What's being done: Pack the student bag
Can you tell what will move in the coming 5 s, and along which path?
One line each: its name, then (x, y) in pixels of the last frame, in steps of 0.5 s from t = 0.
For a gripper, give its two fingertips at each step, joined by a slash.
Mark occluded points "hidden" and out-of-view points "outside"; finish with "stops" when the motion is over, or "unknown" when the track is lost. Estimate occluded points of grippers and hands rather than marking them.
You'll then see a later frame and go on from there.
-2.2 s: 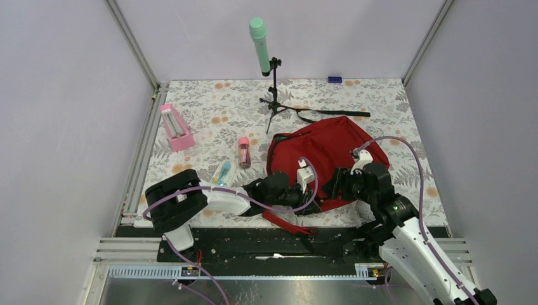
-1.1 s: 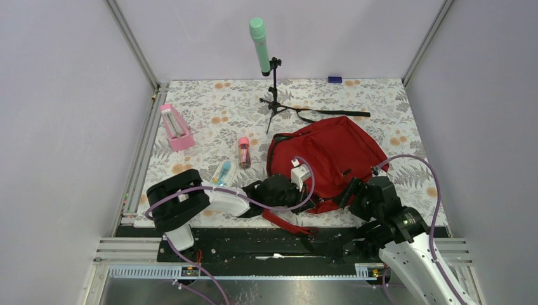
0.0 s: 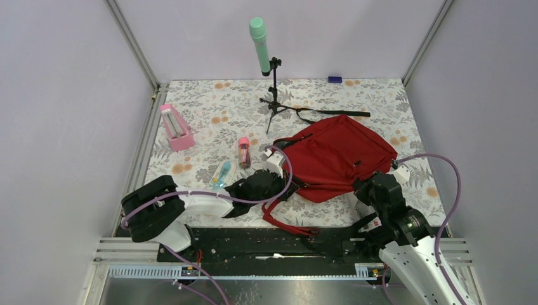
red backpack: (335, 159) (335, 159) (336, 160) (337, 161) (337, 162) (337, 163) (335, 164) (332, 167) (329, 171) stops
robot's left gripper: (298, 186)/(298, 186) (286, 176)/(286, 176) (272, 173)/(272, 173) (284, 179)/(290, 184) (291, 190)/(299, 198) (296, 187)/(304, 195) (300, 191)/(300, 191) (298, 190)/(298, 191) (294, 198)/(294, 198) stops
robot's right gripper: (356, 183)/(356, 183) (361, 181)/(361, 181) (365, 180)/(365, 180) (348, 174)/(367, 180) (335, 172)/(353, 174) (331, 173)/(348, 173) (329, 175)/(345, 175) (312, 190)/(326, 182) (304, 189)/(318, 179) (291, 191)/(302, 180) (293, 188)/(301, 182)

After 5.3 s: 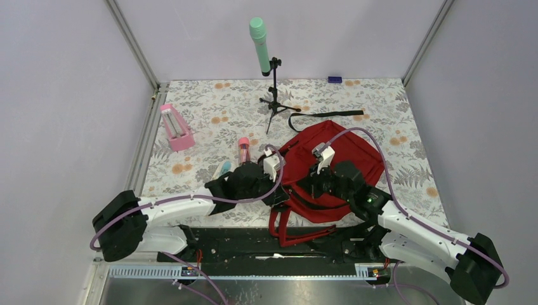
robot's left gripper: (289, 197)/(289, 197) (285, 194)/(286, 194) (286, 188)/(287, 188) (289, 192)/(289, 193) (288, 191)/(288, 191) (285, 179)/(285, 179) (283, 165)/(283, 166) (278, 154)/(278, 154) (275, 145)/(275, 145) (282, 138)/(282, 138) (282, 138)/(283, 138)
robot's right gripper: (298, 181)/(298, 181) (300, 180)/(300, 180) (304, 180)/(312, 176) (295, 194)/(305, 181) (289, 201)/(299, 188) (301, 183)/(301, 183) (306, 184)/(306, 184) (312, 185)/(312, 185) (315, 182)/(315, 182) (318, 175)/(318, 175) (321, 171)/(321, 171)

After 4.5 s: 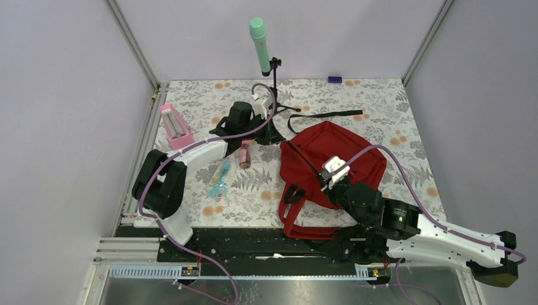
red backpack: (331, 167) (332, 166) (328, 167) (324, 168) (322, 169) (321, 169) stops
robot's left gripper: (282, 138)/(282, 138) (282, 138)/(282, 138) (281, 141)/(281, 141) (279, 144)/(279, 144) (262, 150)/(263, 150) (266, 145)/(266, 145) (266, 144)/(266, 144) (273, 138)/(273, 138) (281, 141)/(281, 141) (282, 143)/(282, 144) (269, 129)/(279, 132)
robot's right gripper: (318, 175)/(318, 175) (321, 171)/(321, 171) (318, 175)/(318, 175) (308, 183)/(312, 179) (292, 176)/(315, 161) (260, 166)/(280, 153) (266, 164)/(271, 161) (273, 164)/(273, 164) (276, 169)/(276, 169) (279, 170)/(279, 170) (273, 174)/(287, 162)

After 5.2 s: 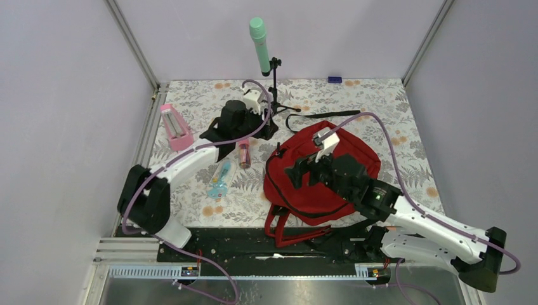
robot's left gripper: (265, 124)/(278, 128) (285, 156)/(296, 166) (321, 188)/(331, 206) (321, 193)/(330, 212) (326, 199)/(335, 220) (331, 212)/(333, 217) (329, 216)/(329, 216) (327, 218)/(327, 218) (325, 218)/(325, 218) (324, 215)/(326, 220) (320, 186)/(335, 204)
robot's right gripper: (285, 168)/(305, 156) (332, 156)/(354, 163) (337, 166)/(352, 178) (336, 172)/(349, 182) (340, 175)/(343, 177) (342, 176)/(342, 176) (337, 172)/(337, 172) (323, 153)/(323, 153) (304, 137)/(304, 137) (295, 126)/(299, 126) (332, 138)/(349, 142)

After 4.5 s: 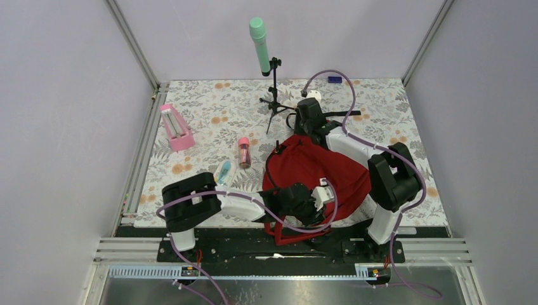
robot's left gripper: (324, 216)/(325, 219) (321, 187)/(335, 206) (314, 174)/(332, 180) (300, 169)/(317, 166) (303, 170)/(310, 168) (302, 169)/(314, 166) (302, 169)/(315, 164) (308, 170)/(308, 170) stops
robot's right gripper: (295, 126)/(298, 126) (329, 136)/(347, 139) (329, 164)/(344, 165) (317, 173)/(330, 173) (313, 176)/(326, 174) (318, 176)/(321, 176) (317, 179)/(317, 179) (317, 179)/(320, 178) (319, 169)/(332, 165) (329, 179)/(344, 173) (335, 168)/(344, 164)

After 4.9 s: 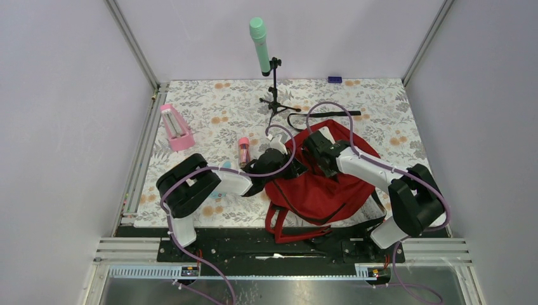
pink-capped pencil tube: (244, 152) (244, 152) (244, 152) (244, 152) (244, 152) (244, 152) (244, 152) (260, 156) (283, 161) (308, 177) (319, 170)
robot's left gripper: (307, 169)/(307, 169) (304, 166)/(314, 166) (308, 161)/(318, 166) (324, 171)/(330, 174) (320, 169)/(330, 173) (271, 143)/(292, 144) (236, 151)/(257, 146) (243, 154)/(251, 152) (263, 148)/(271, 147) (316, 186)/(322, 186) (318, 166)/(325, 165)
robot's right gripper: (335, 170)/(345, 165) (334, 158)/(334, 158) stops

